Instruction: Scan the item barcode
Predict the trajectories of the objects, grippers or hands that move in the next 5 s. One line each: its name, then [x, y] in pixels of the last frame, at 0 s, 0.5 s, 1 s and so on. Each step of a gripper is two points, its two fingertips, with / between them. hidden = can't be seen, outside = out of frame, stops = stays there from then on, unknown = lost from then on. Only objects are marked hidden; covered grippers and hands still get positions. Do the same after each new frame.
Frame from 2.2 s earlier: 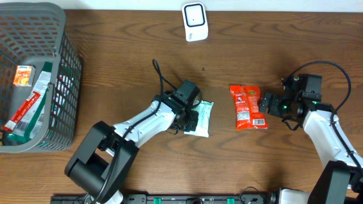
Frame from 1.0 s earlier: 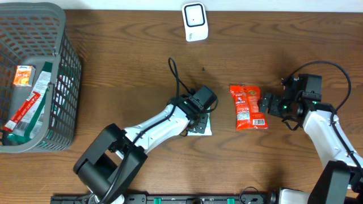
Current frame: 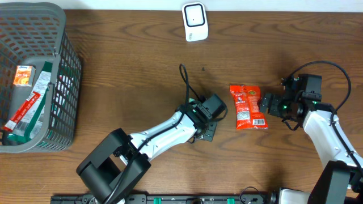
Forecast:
pale mint wipes packet: [199, 117] [199, 117] [199, 117] [200, 117] [201, 117] [201, 117] [204, 117] [208, 114] [216, 110] [221, 109] [226, 108]
robot's left gripper: [208, 133]/[210, 133] [211, 130]/[213, 131] [211, 118]/[212, 119] [214, 110]/[216, 111] [210, 101]/[215, 103] [172, 106]/[186, 108] [184, 121]/[190, 120] [202, 119]/[206, 118] [206, 113]/[210, 113] [215, 115]/[219, 115] [219, 112]/[224, 114]

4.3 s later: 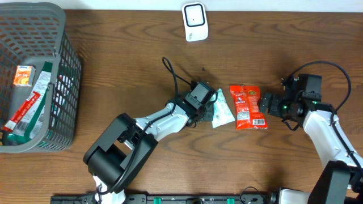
pale mint wipes packet: [220, 109] [224, 108] [228, 108] stops
red snack pouch: [248, 107] [251, 107] [255, 107] stops
robot's left gripper: [210, 112]/[214, 112] [218, 113]/[223, 115] [224, 107]/[229, 109] [221, 109]/[227, 112] [173, 70]/[186, 72] [12, 61]/[35, 44] [27, 91]/[49, 77] [40, 105]/[63, 94] [44, 101]/[60, 95] [35, 98]/[60, 88] [44, 97]/[69, 89]

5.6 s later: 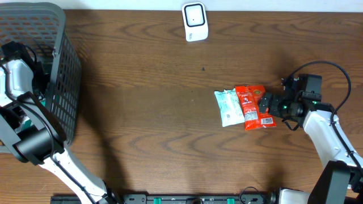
green and white 3M package: [37, 104] [33, 103] [30, 101] [20, 71] [40, 59] [131, 77] [184, 109] [189, 106] [185, 104] [186, 104] [197, 104]
robot's left gripper: [35, 93]/[60, 86] [29, 95]/[50, 88] [35, 98]/[37, 97] [13, 56]/[15, 55] [26, 38]/[29, 36] [145, 67]/[147, 67] [195, 99]/[197, 98] [203, 97]/[208, 95] [200, 90]/[201, 91] [162, 101]/[163, 101] [178, 107]/[180, 107]

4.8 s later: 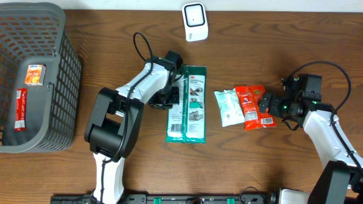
pale mint wipes packet: [229, 108] [238, 107] [244, 107] stops
red snack pouch: [255, 107] [263, 107] [270, 107] stops
green and white 3M package: [187, 104] [212, 104] [218, 106] stops
robot's left gripper: [170, 107]/[171, 107] [195, 109]/[198, 109] [198, 112]/[201, 113] [139, 63]/[161, 61] outside [15, 67]/[29, 59] [20, 65]/[35, 60] [23, 75]/[36, 70] [39, 75]/[44, 71] [27, 66]/[41, 57] [27, 70]/[45, 63]

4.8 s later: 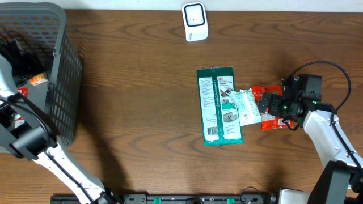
small orange box: [37, 75] hidden hidden hidden hidden hidden [183, 114] [183, 114] [183, 114] [182, 116] hidden
robot's left gripper: [27, 68]/[43, 61] [29, 71]/[44, 65] [36, 76]/[46, 71] [10, 53]/[21, 46] [79, 52]/[95, 49] [176, 114]/[187, 117] [175, 117]/[193, 122] [175, 101]/[188, 104] [178, 111]/[185, 113] [181, 114]/[182, 114] [178, 102]/[179, 102]

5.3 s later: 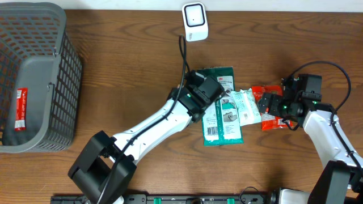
robot's left gripper: [183, 97]/[184, 98] [179, 101]/[180, 101] [188, 106]/[189, 107] [187, 108]/[192, 112] [187, 109]/[195, 114] [192, 109]/[202, 115] [186, 92]/[206, 98] [189, 105]/[207, 110] [192, 105]/[200, 106] stops

